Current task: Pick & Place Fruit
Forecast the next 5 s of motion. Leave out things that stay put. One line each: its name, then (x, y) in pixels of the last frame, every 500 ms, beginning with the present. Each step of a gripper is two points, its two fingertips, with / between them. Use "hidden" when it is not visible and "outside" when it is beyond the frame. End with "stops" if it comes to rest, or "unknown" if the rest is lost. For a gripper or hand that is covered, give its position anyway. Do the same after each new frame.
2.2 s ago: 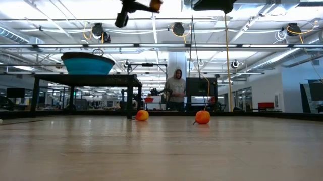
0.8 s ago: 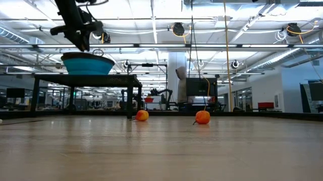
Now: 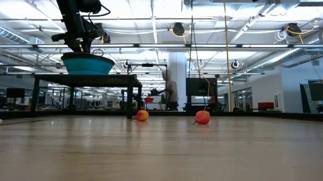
robot's left gripper: (84, 59)/(89, 59) (86, 42)/(95, 39) (91, 25)/(96, 20) (93, 23)/(93, 23) (87, 28)/(88, 28) (61, 48)/(69, 46) outside/(28, 65) (59, 66)/(88, 55) (130, 53)/(137, 48) (150, 70)/(149, 71) (149, 102)/(144, 108)
robot's right gripper: outside outside outside outside outside (281, 5)/(281, 5) (289, 0)/(289, 0) (289, 0)/(289, 0) stops

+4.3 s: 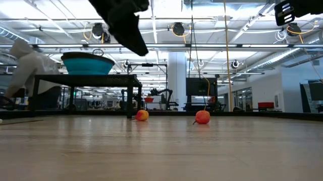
small red-yellow fruit: (142, 116) (142, 116) (142, 116) (142, 116) (143, 116) (167, 56) hidden hidden hidden (164, 3) (150, 10)
robot's left gripper: (144, 56)/(147, 54) (151, 88)/(147, 93) (147, 112)/(141, 119) (147, 115)/(140, 120) (146, 117)/(142, 120) (169, 62)/(170, 60) outside outside outside outside (152, 13)/(156, 12)

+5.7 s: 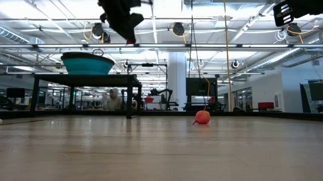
small red-yellow fruit: (130, 41) (108, 42) (93, 45) (88, 50) hidden hidden hidden hidden hidden hidden hidden
robot's left gripper: (132, 40)/(136, 41) (109, 43)/(113, 44) (90, 50)/(95, 50) (85, 55)/(90, 55) (88, 60)/(92, 60) (88, 61)/(96, 61) (90, 38)/(98, 35) (92, 11)/(95, 7) outside outside outside
robot's right gripper: (287, 2)/(287, 2) (284, 4)/(284, 4) (280, 5)/(280, 5) (280, 4)/(280, 4) (280, 4)/(280, 4) (280, 4)/(280, 4) outside outside (220, 10)/(220, 10) (210, 21)/(210, 21) (207, 36)/(207, 36)

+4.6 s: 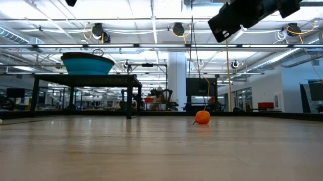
small orange-red fruit: (202, 117) (202, 117) (202, 117) (202, 117) (202, 117) (202, 117) (202, 117) (191, 94) hidden hidden hidden
robot's left gripper: outside outside outside (57, 0)/outside (58, 14)/(58, 14) stops
robot's right gripper: (209, 24)/(209, 24) (205, 40)/(205, 40) (199, 57)/(199, 57) (194, 69)/(190, 71) (200, 92)/(189, 93) (204, 119)/(191, 115) (204, 121)/(195, 118) (195, 108)/(190, 107) outside outside outside

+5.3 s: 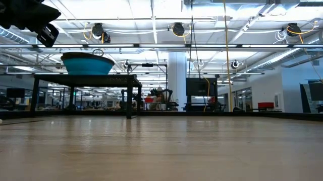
small orange-red fruit: hidden hidden hidden hidden (180, 8) (179, 5) (179, 2) (180, 1) (180, 0) (179, 1) (177, 2)
robot's left gripper: (58, 14)/(57, 12) (58, 14)/(57, 12) (65, 8)/(64, 6) outside outside outside outside (177, 6)/outside (179, 2)/outside outside (178, 1)/outside
robot's right gripper: outside outside outside outside (179, 9)/(179, 4) (178, 13)/(179, 8) (178, 5)/outside (179, 3)/outside (179, 2)/outside (180, 3)/outside (183, 8)/outside

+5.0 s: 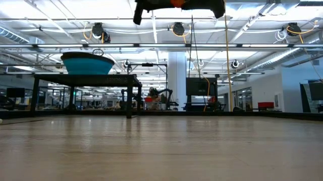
small orange-red fruit: (177, 2) (147, 3) (122, 17) (103, 33) (90, 46) (83, 50) hidden hidden hidden hidden hidden
robot's left gripper: (178, 1)/outside (150, 3)/outside (123, 14)/(125, 12) (105, 33)/(108, 33) (89, 48)/(92, 48) (83, 55)/(86, 55) (83, 58)/(88, 58) (86, 42)/(94, 40) (92, 11)/(96, 5) (99, 3)/outside outside
robot's right gripper: (183, 8)/outside (194, 17)/(197, 10) outside outside outside outside outside outside outside outside outside

